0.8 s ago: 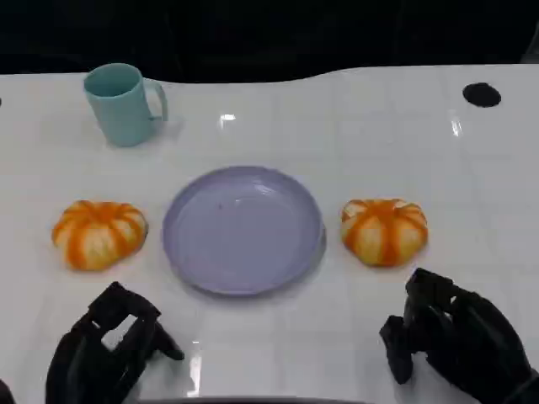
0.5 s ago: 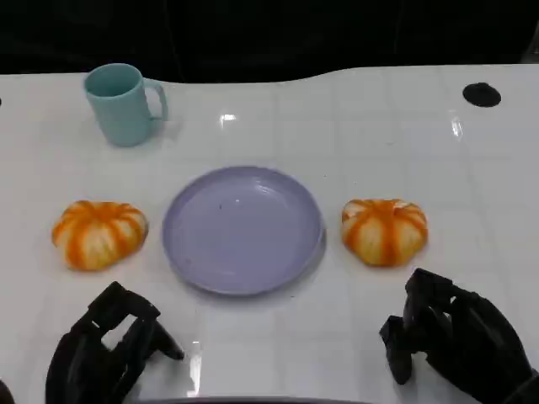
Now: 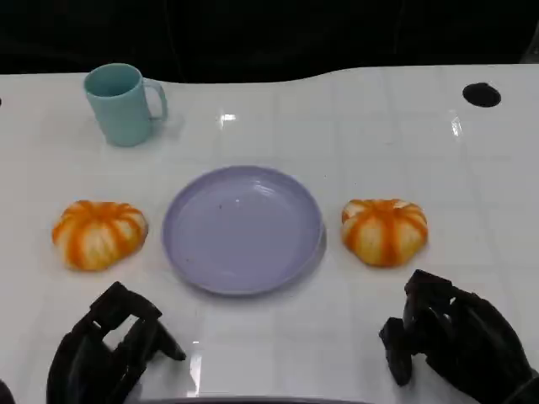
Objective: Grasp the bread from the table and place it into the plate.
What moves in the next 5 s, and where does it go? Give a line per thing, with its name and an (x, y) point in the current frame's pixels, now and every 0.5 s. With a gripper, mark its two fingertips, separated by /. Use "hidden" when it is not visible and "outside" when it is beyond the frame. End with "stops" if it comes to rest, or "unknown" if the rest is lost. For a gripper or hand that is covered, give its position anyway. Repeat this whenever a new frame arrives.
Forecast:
orange striped bread: (384, 231) (384, 231) (384, 231) (384, 231) (384, 231) (384, 231) (388, 230) (389, 214) (345, 183) (288, 182) (253, 208)
left gripper: (184, 358)/(154, 339) (185, 357)/(156, 340) (187, 355)/(157, 339) (190, 353)/(159, 337) (192, 355)/(161, 339) (193, 359)/(161, 343) (194, 360)/(162, 344) (196, 361)/(164, 344) (198, 360)/(166, 344) (197, 362)/(165, 346) (195, 366)/(163, 350)
right gripper: (403, 384)/(408, 333) (408, 338)/(387, 288) (413, 303)/(376, 235) (413, 289)/(374, 196) (400, 283)/(360, 197) (377, 280)/(344, 200) (368, 273)/(341, 216) (363, 253)/(346, 210) (318, 226)/(307, 182) (265, 225)/(250, 181) (236, 246)/(212, 201)

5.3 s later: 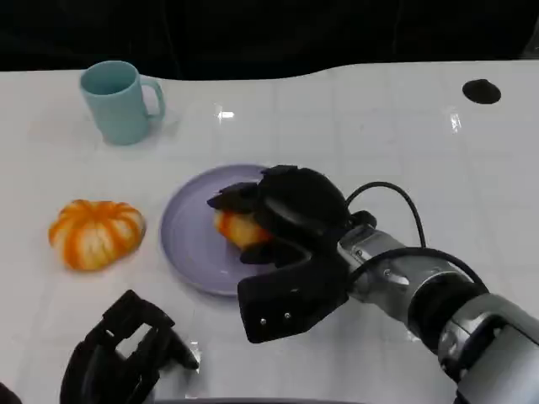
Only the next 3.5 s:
orange striped bread: (255, 221) (247, 242) stops
right gripper: (241, 258)/(208, 203) (225, 257)/(195, 176) (257, 245)/(230, 157) (345, 246)/(313, 212) (390, 306)/(371, 272) (418, 369)/(412, 325) (421, 391)/(412, 342) (419, 399)/(405, 350)

